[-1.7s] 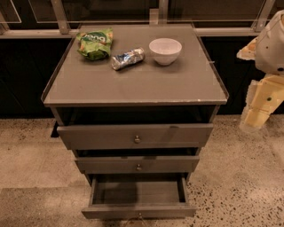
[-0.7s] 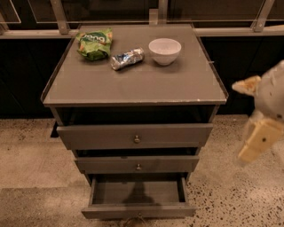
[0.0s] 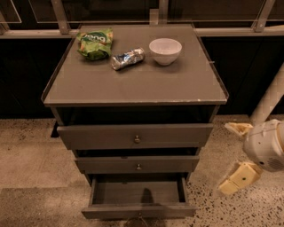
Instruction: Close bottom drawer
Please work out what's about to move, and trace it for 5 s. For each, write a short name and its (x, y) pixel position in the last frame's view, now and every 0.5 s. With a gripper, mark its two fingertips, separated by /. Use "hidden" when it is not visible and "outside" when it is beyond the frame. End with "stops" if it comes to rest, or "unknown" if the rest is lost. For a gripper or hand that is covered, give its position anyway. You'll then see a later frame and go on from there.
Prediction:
robot gripper with yellow fingers: (225, 126)/(218, 193) (217, 136)/(213, 178) (214, 146)/(212, 165) (212, 160)/(212, 164) (209, 182)/(209, 187) (193, 201)/(194, 205) (186, 206)/(186, 210) (181, 208)/(181, 212) (172, 207)/(173, 211) (167, 207)/(167, 211) (166, 211)/(166, 215)

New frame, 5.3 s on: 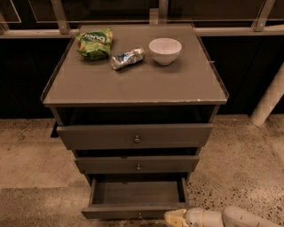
gray wooden drawer with brass knob: (139, 196) (139, 196) (139, 196) (139, 196) (139, 196) (139, 196) (139, 194) (139, 191) (139, 187) (139, 184) (139, 180)
robot gripper with yellow fingers: (165, 215)/(165, 218) (161, 216)/(161, 219) (157, 217)/(157, 220) (154, 218)/(155, 221) (154, 219)/(155, 222) (154, 216)/(155, 219) (155, 211)/(155, 214) (154, 206)/(155, 209) (154, 201)/(154, 204) (154, 196)/(155, 199) (155, 191)/(155, 193)

